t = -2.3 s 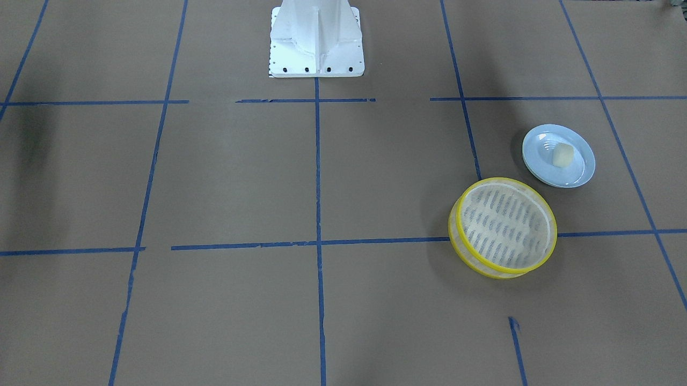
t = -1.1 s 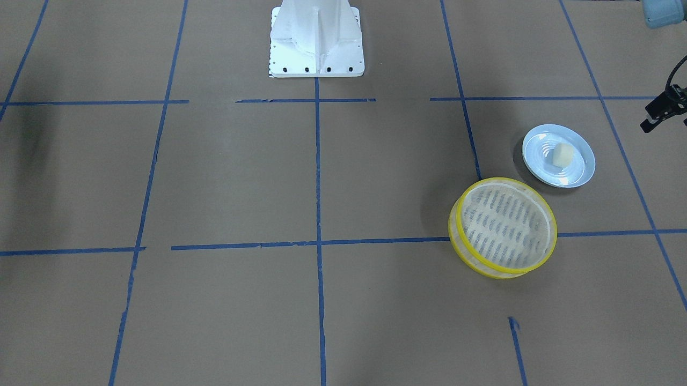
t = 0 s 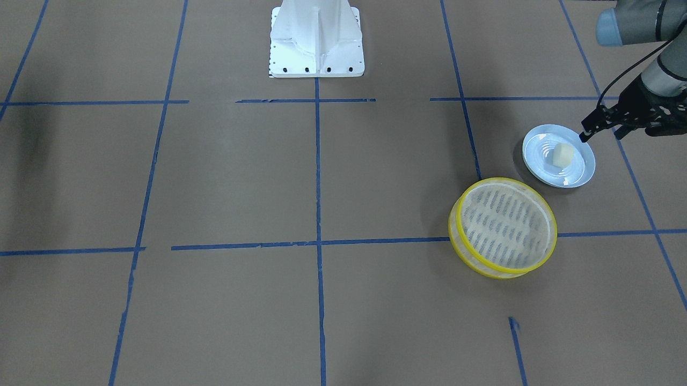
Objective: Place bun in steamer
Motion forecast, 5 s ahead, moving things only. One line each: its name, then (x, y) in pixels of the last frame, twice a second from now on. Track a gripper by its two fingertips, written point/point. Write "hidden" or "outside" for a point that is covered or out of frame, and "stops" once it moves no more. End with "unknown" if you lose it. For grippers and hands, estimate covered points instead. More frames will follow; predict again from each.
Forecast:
white bun: (562, 155) (562, 155) (562, 155) (562, 155) (563, 156) (563, 156) (563, 154) (560, 143) (549, 164) (538, 189) (527, 211)
robot's left gripper: (615, 138)/(582, 140) (590, 146)/(559, 148) (581, 149)/(549, 150) (578, 151)/(547, 153) (572, 154)/(550, 156) (564, 156)/(555, 156) (562, 153)/(555, 153) (559, 140)/(551, 140) (571, 155)/(562, 156) (554, 186)/(544, 187) (522, 208)/(513, 209)

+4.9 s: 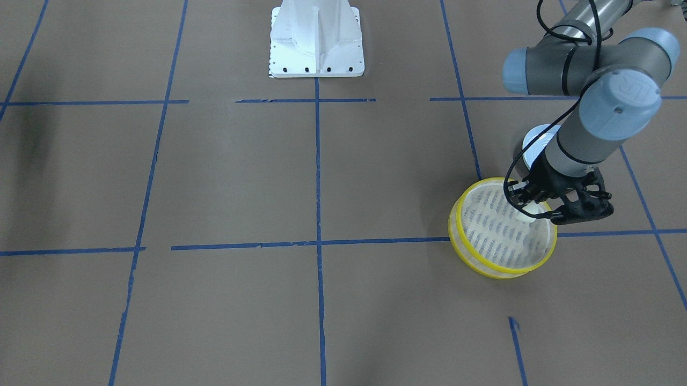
white bun: (528, 210) (518, 216) (507, 221) (503, 220) stops
robot's left gripper: (525, 207)/(516, 208) (512, 213)/(503, 214) (508, 218)/(497, 219) (515, 216)/(489, 219) (543, 216)/(501, 220) (650, 193)/(596, 194) outside/(673, 171) outside outside outside outside

